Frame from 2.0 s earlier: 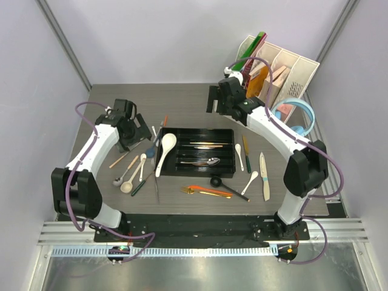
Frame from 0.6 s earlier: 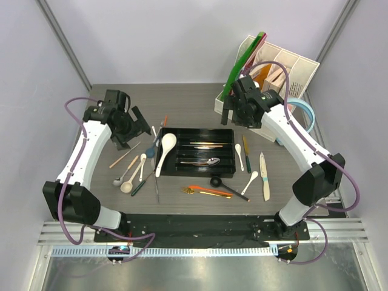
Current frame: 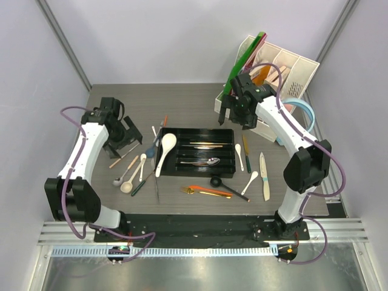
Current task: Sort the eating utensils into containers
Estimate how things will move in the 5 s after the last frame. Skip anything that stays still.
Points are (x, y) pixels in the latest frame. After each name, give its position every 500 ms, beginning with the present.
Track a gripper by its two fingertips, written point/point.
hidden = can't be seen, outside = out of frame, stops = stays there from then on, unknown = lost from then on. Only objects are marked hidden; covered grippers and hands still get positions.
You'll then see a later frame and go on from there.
beige soup spoon: (131, 179) (131, 179) (131, 179) (131, 179) (131, 179) (132, 178) (132, 177) (136, 159) (149, 133) (206, 124) (205, 128)
wooden chopstick: (125, 155) (125, 155) (125, 155) (125, 155) (125, 155) (125, 155) (116, 148) hidden (111, 140) stops
robot's left gripper: (122, 156)/(141, 144) (121, 171)/(139, 163) (121, 180)/(138, 174) (123, 182)/(138, 177) (126, 181)/(137, 178) (130, 182)/(135, 181) (133, 182)/(133, 182) (137, 163)/(137, 163) (155, 135)/(155, 135) (213, 127)/(213, 127) (211, 130)/(211, 130)
robot's right gripper: (221, 124)/(242, 128) (218, 131)/(238, 135) (216, 132)/(236, 136) (216, 132)/(236, 136) (216, 134)/(236, 138) (216, 134)/(236, 138) (215, 135)/(235, 139) (215, 136)/(235, 139) (219, 133)/(239, 137) (226, 123)/(245, 129) (229, 124)/(248, 131)

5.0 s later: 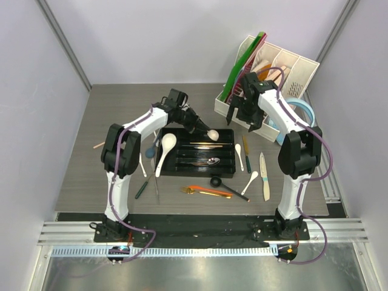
beige soup spoon: (204, 129) (207, 125) (210, 125) (208, 135) (209, 138) (210, 133) (208, 128) (209, 126) (209, 127) (212, 130) (211, 132)
robot's left gripper: (211, 131)/(211, 131) (211, 128)/(211, 128) (214, 126)/(214, 126) (208, 141)/(208, 141) (211, 139)/(211, 139) (212, 133)/(212, 133) (209, 126)/(209, 126) (211, 126)/(211, 126) (212, 128)/(212, 126) (212, 131)/(212, 126) (212, 133)/(213, 127)
robot's right gripper: (229, 124)/(248, 131) (234, 125)/(253, 131) (241, 133)/(261, 139) (242, 139)/(263, 145) (242, 144)/(263, 150) (242, 144)/(262, 150) (241, 145)/(262, 151) (240, 145)/(260, 151) stops

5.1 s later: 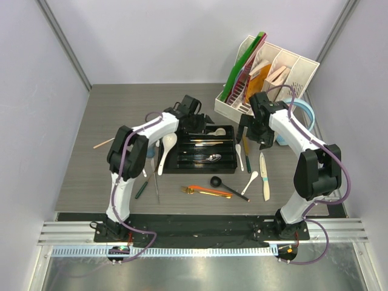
cream knife with blue band: (264, 176) (264, 176) (264, 176) (264, 176) (264, 176) (264, 176) (264, 176) (264, 176) (263, 176) (264, 176) (260, 159)
robot's left gripper: (212, 130)/(213, 124) (187, 108)/(189, 101) (163, 133)/(168, 129) (155, 135)/(159, 130) (156, 132)/(160, 128) (143, 142)/(147, 138) (144, 145)/(149, 141) (143, 148)/(147, 143) stops
robot's right gripper: (239, 143)/(260, 148) (240, 133)/(261, 139) (233, 127)/(251, 135) (222, 113)/(240, 121) (214, 113)/(233, 119) (254, 144)/(272, 150) (262, 171)/(276, 175) (260, 179)/(274, 182) (259, 183)/(271, 185) (262, 185)/(266, 186) (258, 162)/(262, 163)

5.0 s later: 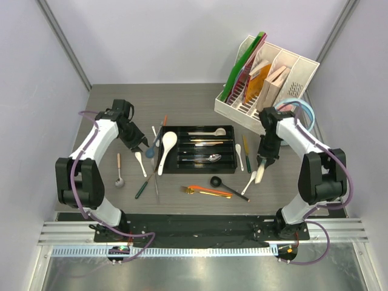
cream knife with blue band: (264, 160) (228, 144) (213, 128) (210, 128) (207, 130) (203, 131) (193, 134) (202, 137) (203, 147) stops
robot's left gripper: (143, 150)/(148, 146) (141, 150)/(146, 146) (136, 150)/(141, 146) (136, 157)/(141, 153) (142, 158)/(146, 154) (142, 158)/(145, 154) (139, 161)/(143, 157) stops
robot's right gripper: (261, 166)/(264, 167) (228, 150)/(231, 150) (213, 133)/(217, 133) (209, 135)/(213, 136) (202, 129)/(205, 131) (195, 135)/(197, 138) (186, 135)/(186, 138) (196, 138)/(197, 142) (196, 147)/(197, 150) stops

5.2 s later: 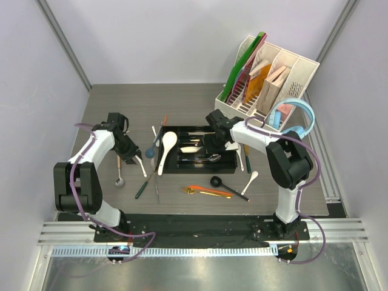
robot's left gripper: (136, 163)/(141, 159) (136, 160)/(140, 157) (141, 157)/(146, 153) (160, 143)/(165, 140) (162, 141)/(167, 138) (157, 140)/(163, 138) (157, 148)/(163, 146) (151, 140)/(157, 137) (147, 137)/(153, 134) stops
robot's right gripper: (199, 148)/(199, 151) (194, 133)/(196, 147) (211, 122)/(215, 136) (218, 131)/(225, 145) (227, 134)/(234, 148) (227, 138)/(236, 151) (232, 137)/(243, 148) (257, 151)/(265, 153) (253, 156)/(265, 157) (248, 157)/(262, 159) (249, 159)/(263, 160)

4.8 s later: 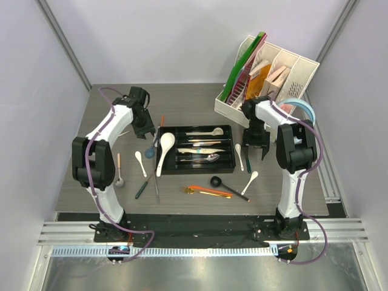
gold knife with green handle: (247, 154) (247, 154) (247, 154) (247, 154) (250, 155) (253, 155) (252, 154) (253, 157) (252, 151) (242, 129) (227, 113)
robot's left gripper: (147, 138)/(153, 135) (147, 140)/(153, 137) (147, 140)/(153, 137) (147, 142)/(153, 140) (148, 142)/(154, 140) (148, 141)/(154, 138) (148, 141)/(154, 138) (149, 141)/(155, 138) (151, 142)/(156, 139) (151, 144)/(157, 142) (148, 147)/(153, 144)
robot's right gripper: (249, 158)/(262, 160) (247, 161)/(261, 161) (246, 175)/(259, 175) (247, 159)/(259, 158) (248, 160)/(259, 159) (247, 152)/(259, 152) (250, 157)/(260, 157) (254, 160)/(254, 160) (257, 146)/(257, 146) (242, 131)/(243, 131) (224, 116)/(224, 116)

